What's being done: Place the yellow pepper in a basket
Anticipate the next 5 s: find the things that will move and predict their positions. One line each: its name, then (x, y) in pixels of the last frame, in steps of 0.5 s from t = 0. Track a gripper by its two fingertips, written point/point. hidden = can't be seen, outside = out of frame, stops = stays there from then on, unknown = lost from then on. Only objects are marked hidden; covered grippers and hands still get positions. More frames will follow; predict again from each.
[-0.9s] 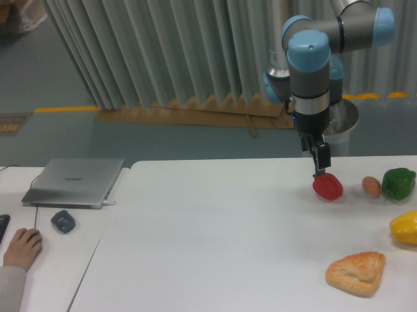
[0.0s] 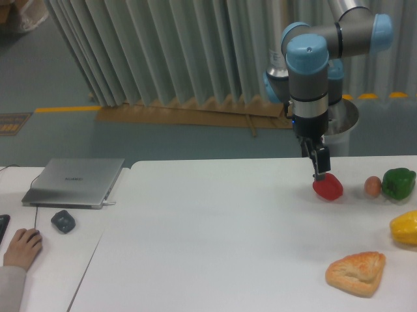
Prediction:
gripper: (320, 177)/(307, 157) (322, 177)/(309, 156) (325, 178)/(308, 159) (338, 192)/(317, 174) (357, 210)/(344, 184) (388, 221)/(379, 191) (404, 220)/(393, 190) (414, 228)/(402, 197) outside/(412, 208) outside outside

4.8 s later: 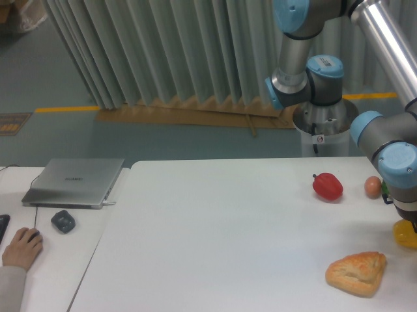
yellow bell pepper: (410, 233) (410, 234) (410, 235) (408, 228) (405, 222) (402, 214) (395, 202) (410, 198) hidden hidden hidden
gripper: outside outside outside/(410, 205) outside/(410, 211) outside/(415, 218) (410, 218)/(401, 200) (384, 202)/(376, 185) outside/(415, 186) outside outside outside

